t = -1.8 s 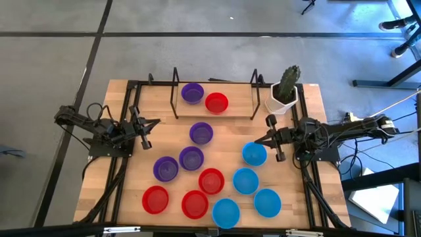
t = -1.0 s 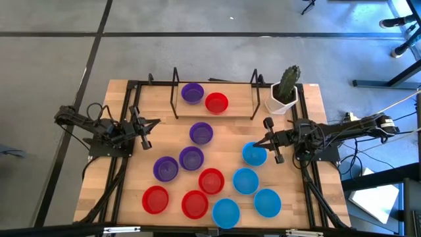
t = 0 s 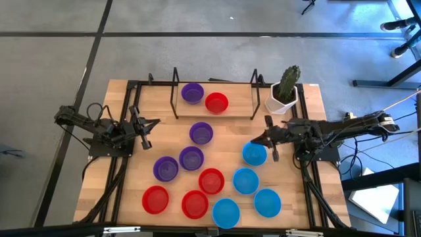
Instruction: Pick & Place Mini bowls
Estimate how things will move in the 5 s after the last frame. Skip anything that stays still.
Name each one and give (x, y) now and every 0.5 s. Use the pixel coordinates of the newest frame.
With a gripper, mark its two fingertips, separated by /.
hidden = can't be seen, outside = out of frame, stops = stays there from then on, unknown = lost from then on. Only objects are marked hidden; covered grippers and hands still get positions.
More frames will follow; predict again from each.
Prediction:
blue mini bowl: (255, 153) (255, 153) (254, 153) (254, 153) (254, 153) (255, 154) (256, 152) (255, 144) (263, 143) (259, 141) (254, 134)
robot's right gripper: (251, 142)/(251, 142) (256, 143)/(257, 142) (258, 146)/(259, 140) (255, 146)/(257, 136) (254, 148)/(256, 139) (255, 146)/(255, 142) (251, 140)/(251, 140) (259, 130)/(259, 130) (264, 132)/(264, 131) (258, 134)/(258, 134) (257, 124)/(257, 124)

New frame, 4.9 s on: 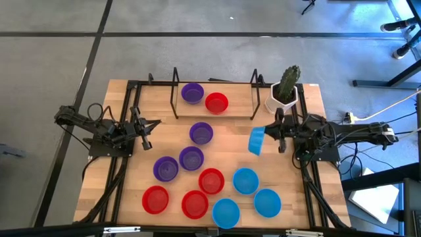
blue mini bowl: (257, 140) (244, 109) (231, 78) (230, 76) (232, 81) (234, 86) (234, 89) stops
robot's right gripper: (258, 128)/(258, 128) (248, 89)/(248, 89) (237, 58)/(237, 58) (240, 72)/(240, 72) (239, 75)/(239, 75) (241, 77)/(242, 77) (242, 80)/(242, 80) (242, 81)/(244, 79) (240, 76)/(243, 72) (211, 95)/(211, 94) (240, 136)/(240, 136)

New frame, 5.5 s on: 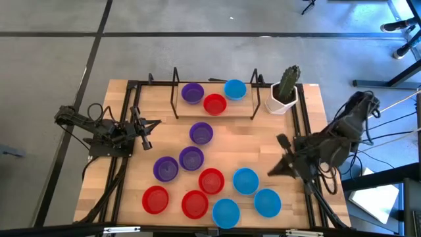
robot's left gripper: (161, 121)/(161, 121) (161, 119)/(161, 119) (161, 119)/(161, 119) (160, 119)/(160, 119) (160, 119)/(160, 119) (160, 119)/(161, 119) (161, 122)/(161, 123) (161, 125)/(161, 125) (160, 129)/(160, 129) stops
robot's right gripper: (267, 169)/(267, 169) (266, 155)/(266, 155) (274, 148)/(274, 148) (280, 157)/(280, 157) (266, 139)/(266, 139) (261, 131)/(261, 130) (262, 135)/(262, 135) (266, 147)/(266, 146) (269, 144)/(269, 144) stops

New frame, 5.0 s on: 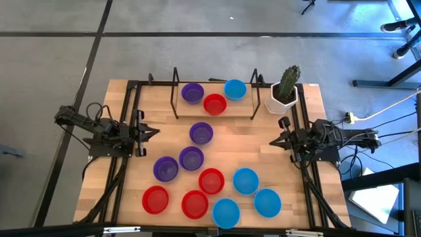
robot's left gripper: (160, 131)/(160, 131) (161, 142)/(161, 142) (174, 140)/(174, 140) (162, 158)/(163, 159) (164, 156)/(165, 163) (167, 156)/(166, 164) (167, 155)/(166, 163) (168, 159)/(168, 168) (169, 162)/(169, 171) (166, 158)/(166, 166) (164, 158)/(164, 166)

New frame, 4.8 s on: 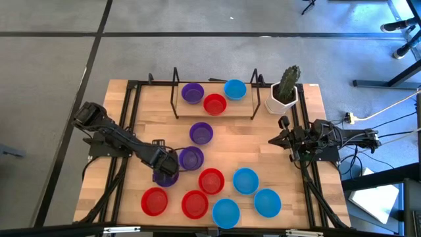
purple mini bowl: (166, 174) (166, 171) (167, 169) (171, 160) (169, 151) (182, 119) (197, 87) (195, 87) (194, 89) (193, 91) (193, 94)
robot's left gripper: (163, 157)/(163, 166) (166, 160)/(166, 165) (170, 155)/(170, 155) (166, 141)/(166, 141) (164, 141)/(164, 141) (173, 108)/(173, 108) (191, 76)/(191, 76) (188, 80)/(188, 81) (185, 82)/(185, 82) (185, 85)/(186, 85) (185, 85)/(186, 87)

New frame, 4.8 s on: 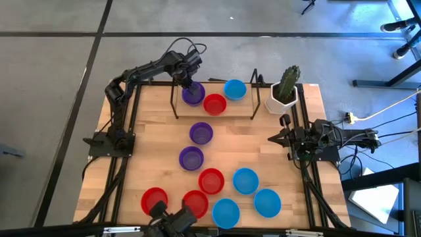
robot's left gripper: (185, 86)/(186, 86) (184, 81)/(186, 84) (190, 101)/(191, 105) (174, 128)/(174, 128) (173, 134)/(173, 134) (171, 127)/(171, 127) stops
robot's right gripper: (268, 141)/(268, 140) (268, 141)/(268, 140) (268, 141)/(268, 140) (268, 140)/(268, 140) (269, 140)/(268, 139) (267, 141)/(267, 140) (262, 135)/(262, 134) (234, 143)/(234, 142) (214, 177)/(211, 172) (211, 181)/(208, 169) (213, 176)/(212, 163)

